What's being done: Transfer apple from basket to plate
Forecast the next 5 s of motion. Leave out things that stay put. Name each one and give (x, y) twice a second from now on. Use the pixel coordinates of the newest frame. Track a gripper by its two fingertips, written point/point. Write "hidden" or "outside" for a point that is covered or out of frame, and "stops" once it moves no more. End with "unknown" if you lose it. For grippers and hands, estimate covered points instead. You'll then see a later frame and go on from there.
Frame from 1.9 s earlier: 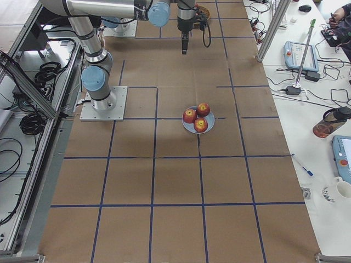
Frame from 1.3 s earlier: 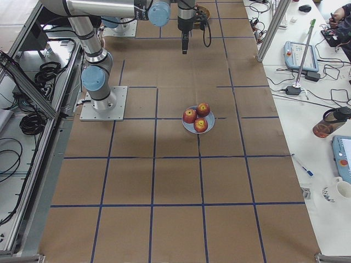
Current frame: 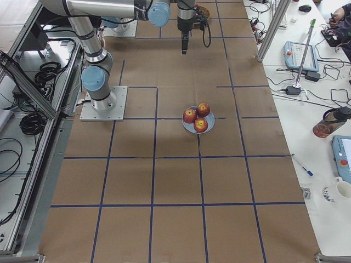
robot's left gripper: outside outside outside outside outside/(188, 0) (193, 2)/(190, 9) (192, 12)/(190, 17) (192, 15)/(190, 20) (193, 16)/(192, 19) (195, 16)/(194, 19) (198, 21)/(199, 25)

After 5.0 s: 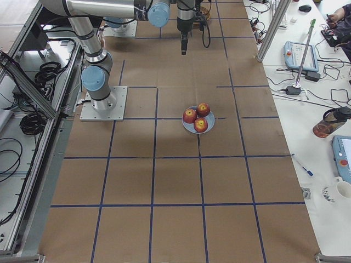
robot's left gripper: (198, 22)/(199, 26) (199, 40)/(199, 45) (197, 51)/(197, 56) (195, 53)/(195, 58) (195, 50)/(195, 58) (196, 30)/(196, 38) outside/(191, 7) outside stops
robot's right gripper: (184, 44)/(184, 54) (184, 44)/(184, 55) (184, 44)/(183, 55) (184, 43)/(184, 54) (185, 43)/(184, 54) (188, 43)/(187, 54) (193, 41)/(193, 52) (197, 38)/(197, 47) (198, 45)/(198, 54) (197, 52)/(197, 60) (198, 54)/(197, 60)

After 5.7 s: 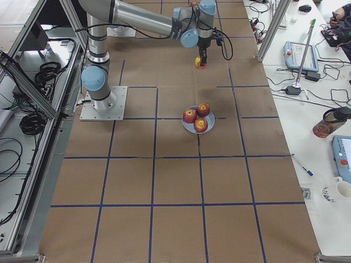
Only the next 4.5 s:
yellow-red apple: (201, 63) (201, 78) (201, 93) (202, 109) stops
robot's right gripper: (200, 64)/(201, 69) (197, 89)/(199, 95) (198, 102)/(201, 109) (200, 106)/(203, 113) (199, 105)/(203, 116) (202, 93)/(206, 105) (192, 62)/(194, 74) (185, 43)/(185, 54) (184, 41)/(185, 52) (184, 41)/(185, 52)

